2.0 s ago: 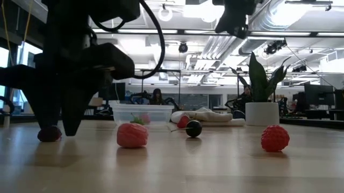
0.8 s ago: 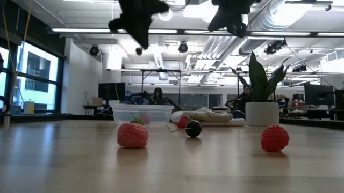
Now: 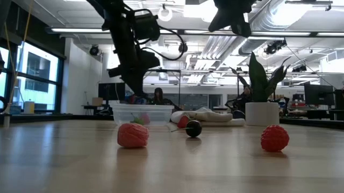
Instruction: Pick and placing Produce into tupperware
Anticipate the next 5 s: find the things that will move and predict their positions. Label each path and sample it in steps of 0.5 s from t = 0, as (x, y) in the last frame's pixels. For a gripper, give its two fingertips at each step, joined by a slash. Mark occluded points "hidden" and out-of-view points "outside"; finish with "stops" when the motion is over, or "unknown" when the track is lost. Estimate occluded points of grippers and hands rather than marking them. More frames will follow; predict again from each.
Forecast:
dark red cherry: (132, 100) (135, 107) (134, 118) stops
red strawberry: (184, 122) (184, 122) (184, 122) (184, 122) (184, 122) (184, 122) (184, 122) (183, 122) (161, 87) (154, 85) (155, 100)
robot's left gripper: (140, 96)/(140, 96) (142, 101)/(142, 101) (141, 98)/(147, 97) (123, 77)/(133, 73) (118, 70)/(129, 66) stops
robot's right gripper: (210, 31)/(210, 31) (210, 31)/(210, 32) (214, 35)/(214, 35) (206, 82)/(212, 88) (193, 106)/(201, 112) (193, 105)/(200, 112) (191, 114)/(198, 120) (194, 117)/(195, 117) (172, 81)/(172, 81) (166, 79)/(166, 79) (162, 94)/(162, 94)

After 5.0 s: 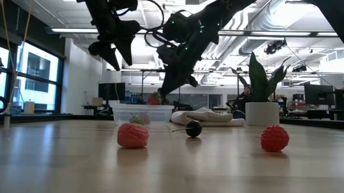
red strawberry: (155, 100) (159, 118) (152, 118) stops
robot's left gripper: (119, 70)/(130, 66) (118, 71)/(129, 66) (120, 67)/(130, 62) (124, 66)/(134, 60) (126, 65)/(136, 59) stops
robot's right gripper: (162, 94)/(162, 94) (160, 85)/(164, 90) (199, 54)/(205, 59) (282, 46)/(288, 47) outside outside outside outside outside outside outside

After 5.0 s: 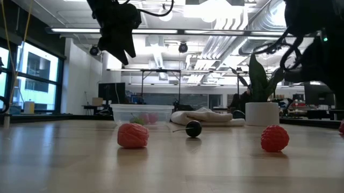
dark red cherry: (134, 118) (134, 118) (134, 118) (134, 118) (134, 118) (134, 118) (134, 118) (133, 119) (129, 121) stops
small red berry: (343, 127) (343, 127) (343, 127) (302, 101) (221, 72) (173, 72) (150, 93) (144, 106) (140, 115) stops
robot's left gripper: (127, 64)/(134, 58) (127, 64)/(134, 57) (127, 64)/(134, 57) (127, 65)/(134, 57) (100, 71)/(108, 68) (86, 51)/(98, 45) (86, 51)/(99, 45) (86, 51)/(99, 45) (107, 67)/(119, 53) (107, 89)/(117, 68) (124, 119)/(142, 99)
robot's right gripper: outside outside outside (308, 110)/(308, 110) (205, 57)/(205, 57) (171, 73)/(171, 73) (156, 99)/(156, 99) (156, 98)/(160, 100) (177, 51)/(183, 55) (198, 18)/(204, 22) (201, 18)/(207, 23)

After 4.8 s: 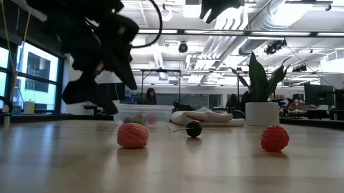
strawberry with green leaves: (136, 126) (136, 126) (136, 126) (136, 126) (138, 126) (138, 126) (137, 126) (137, 126) (137, 126) (137, 126) (150, 93)
robot's left gripper: (118, 111)/(135, 89) (136, 116)/(153, 97) (130, 118)/(147, 98) (129, 122)/(146, 104) (132, 129)/(148, 113) (145, 118)/(145, 118) (158, 82)/(158, 82) (149, 96)/(154, 89) (143, 119)/(150, 116) (150, 121)/(156, 120) (162, 107)/(162, 107)

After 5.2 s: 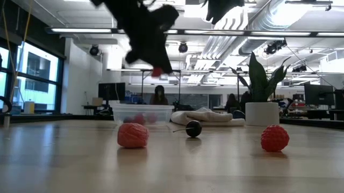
strawberry with green leaves: (157, 71) (133, 83) (123, 100) (124, 110) (126, 118) stops
robot's left gripper: (171, 75)/(171, 75) (141, 86)/(141, 86) (132, 106)/(132, 106) (132, 106)/(136, 106) (133, 83)/(140, 77) (124, 74)/(130, 68) stops
robot's right gripper: (208, 21)/(213, 24) (210, 18)/(214, 22) (210, 12)/(216, 17) (212, 11)/(218, 16) outside/(235, 5) (248, 17)/(264, 25) (260, 30)/(277, 36) (286, 47)/(297, 47) (273, 54)/(288, 62) (262, 66)/(279, 72) (252, 82)/(271, 92)

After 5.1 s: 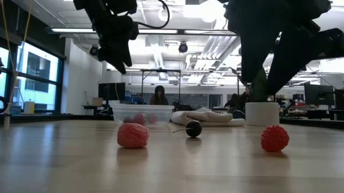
red raspberry: (275, 138) (275, 138) (271, 138) (269, 138) (243, 135) (241, 133) (242, 133) (243, 133) (244, 133) (231, 110) (199, 63)
robot's right gripper: (247, 85)/(268, 96) (264, 104)/(288, 114) (263, 131)/(286, 137) (262, 139)/(287, 146) (261, 141)/(265, 143) (246, 120)/(248, 121) (228, 114)/(247, 121) (229, 116)/(257, 124) (225, 139)/(253, 145) (239, 138)/(244, 139) (198, 66)/(201, 67)

